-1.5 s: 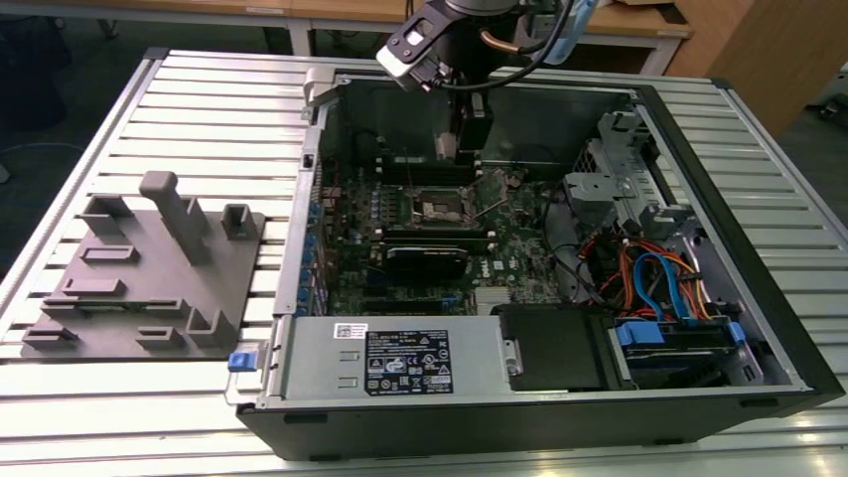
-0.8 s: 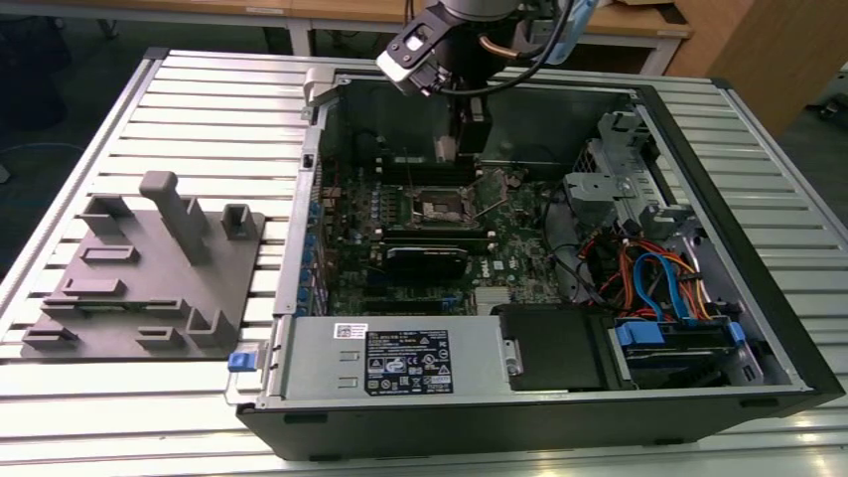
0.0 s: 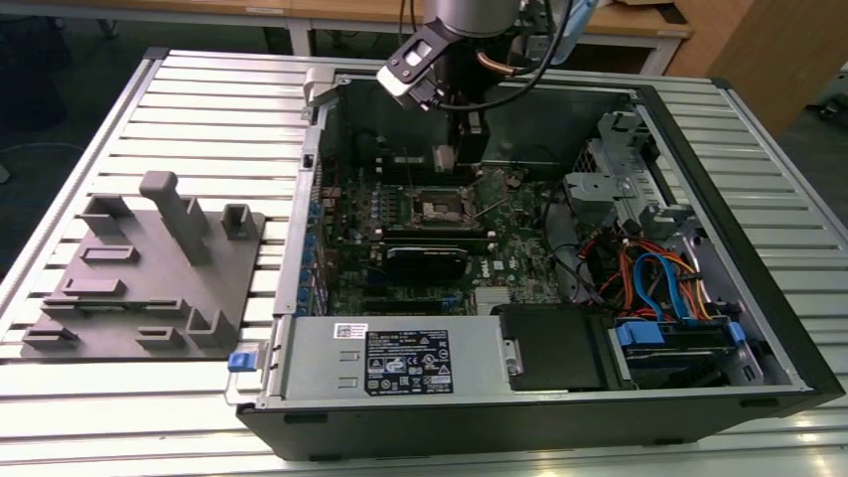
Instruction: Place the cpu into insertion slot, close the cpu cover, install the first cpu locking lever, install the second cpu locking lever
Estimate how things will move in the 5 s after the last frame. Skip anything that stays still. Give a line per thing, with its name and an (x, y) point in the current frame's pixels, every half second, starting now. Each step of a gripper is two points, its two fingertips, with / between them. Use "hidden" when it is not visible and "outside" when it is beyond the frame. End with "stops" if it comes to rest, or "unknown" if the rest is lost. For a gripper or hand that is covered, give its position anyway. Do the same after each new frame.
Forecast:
silver cpu chip: (449, 160) (449, 162) (448, 163) (448, 165) (448, 168) (448, 171) (447, 175) (445, 180) (444, 185) (443, 189) (442, 192)
gripper: (457, 181)/(453, 156) (456, 186)/(452, 161) (456, 188)/(452, 163) (456, 188)/(452, 163) (456, 189)/(452, 163) (455, 191)/(451, 166) (454, 196)/(450, 171) (454, 202)/(450, 177) (452, 207)/(449, 182) (450, 210)/(447, 185) (449, 215)/(446, 190)

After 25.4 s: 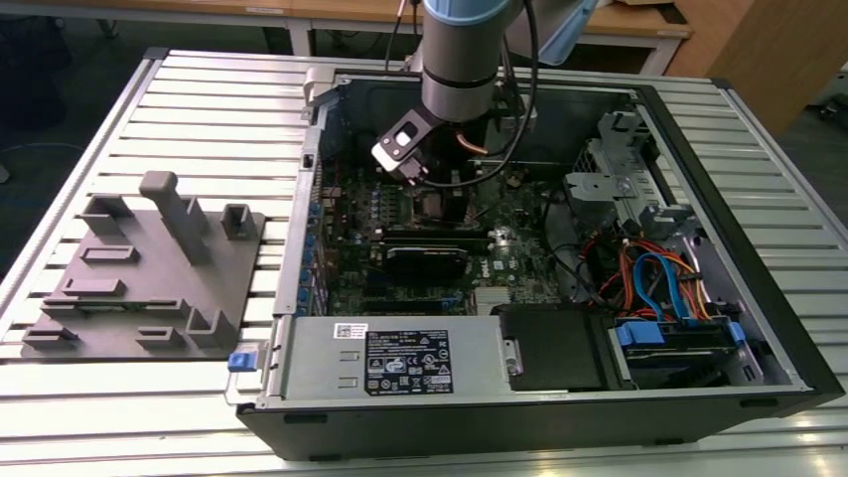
gripper: (445, 231)/(441, 200) (445, 234)/(441, 203) (445, 234)/(441, 203) (445, 232)/(441, 201) (446, 230)/(442, 199) (446, 229)/(442, 198) (446, 227)/(442, 196) (446, 225)/(442, 197) (445, 220)/(443, 204) (444, 213)/(444, 210) (444, 211)/(444, 211)

